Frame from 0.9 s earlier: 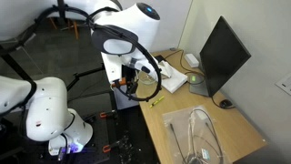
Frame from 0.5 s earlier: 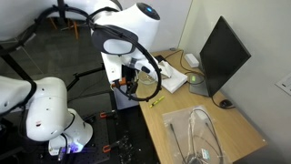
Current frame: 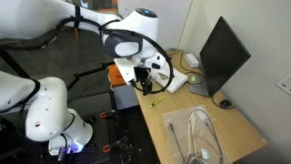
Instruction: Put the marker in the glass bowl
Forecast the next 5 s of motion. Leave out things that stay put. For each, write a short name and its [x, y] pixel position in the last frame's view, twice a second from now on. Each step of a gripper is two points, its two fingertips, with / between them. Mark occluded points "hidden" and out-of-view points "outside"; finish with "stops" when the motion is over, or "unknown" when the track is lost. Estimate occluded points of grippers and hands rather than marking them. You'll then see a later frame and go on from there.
yellow marker: [157, 102] [157, 102] [157, 102] [157, 102] [157, 102] [157, 101] [158, 95] [152, 80] [148, 76] stops
gripper: [145, 94]/[138, 82] [155, 105]/[147, 96] [159, 109]/[150, 101] [159, 105]/[152, 100] [157, 105]/[154, 102] [157, 104]/[154, 102] [158, 98]/[156, 97] [153, 80]/[152, 79] [148, 74]/[147, 74] [150, 75]/[147, 74] [152, 76]/[145, 72]

